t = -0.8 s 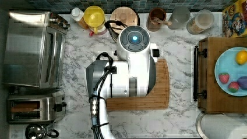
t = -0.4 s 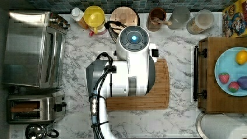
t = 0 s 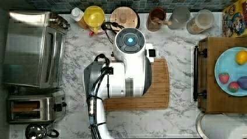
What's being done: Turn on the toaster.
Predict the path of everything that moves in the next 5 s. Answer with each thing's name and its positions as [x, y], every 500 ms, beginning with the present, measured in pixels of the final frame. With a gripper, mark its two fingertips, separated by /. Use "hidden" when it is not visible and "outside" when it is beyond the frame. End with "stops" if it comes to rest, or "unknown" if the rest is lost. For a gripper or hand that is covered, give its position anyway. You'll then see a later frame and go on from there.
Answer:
gripper: [127, 65]/[124, 63] [112, 70]/[109, 69] [90, 85]/[87, 84] [80, 100]/[77, 99] [71, 105]/[67, 105] [59, 113]/[55, 114] [55, 115]/[52, 115] [57, 113]/[53, 113] [63, 108]/[59, 108] [62, 108]/[58, 108] [62, 105]/[58, 105]

